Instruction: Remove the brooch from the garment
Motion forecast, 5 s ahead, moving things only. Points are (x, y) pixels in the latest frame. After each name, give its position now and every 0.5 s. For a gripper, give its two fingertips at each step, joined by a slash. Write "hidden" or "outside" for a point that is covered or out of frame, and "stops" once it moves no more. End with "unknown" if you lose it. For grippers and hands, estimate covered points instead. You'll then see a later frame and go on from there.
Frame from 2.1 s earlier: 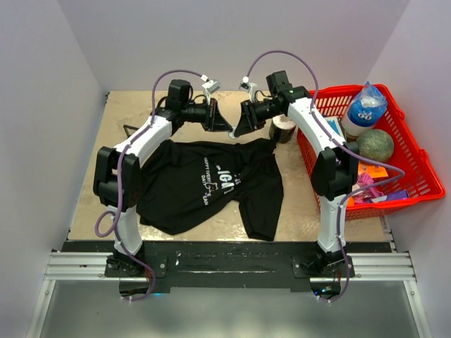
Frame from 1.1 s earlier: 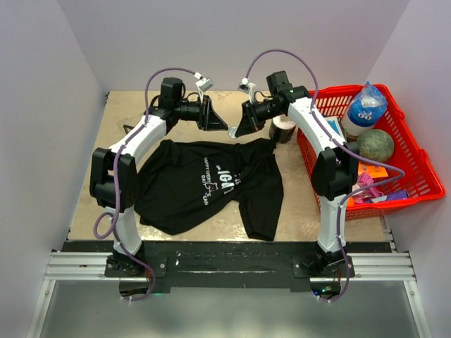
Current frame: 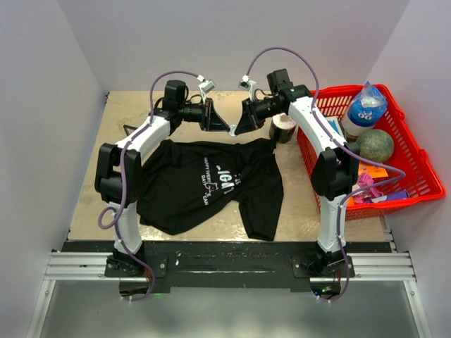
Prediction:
small round brooch: (233, 130) (233, 129) (222, 131) (146, 130) hidden hidden hidden hidden hidden hidden (132, 144)
robot's left gripper: (230, 128)/(230, 129) (230, 126)/(230, 126) (220, 129)/(220, 129) (139, 130)/(140, 131) (129, 137)/(129, 138) (129, 134)/(130, 135) (130, 136)/(131, 137) (131, 139)/(131, 140) (129, 141)/(131, 149) (119, 118)/(132, 140) (134, 76)/(159, 89)
robot's right gripper: (235, 133)/(235, 133) (234, 132)/(235, 131) (234, 127)/(243, 123) (249, 117)/(262, 113) (250, 115)/(263, 111) (250, 116)/(264, 112) (247, 117)/(261, 113) (246, 120)/(260, 116) (246, 120)/(260, 116) (253, 114)/(270, 111) (272, 66)/(297, 60)

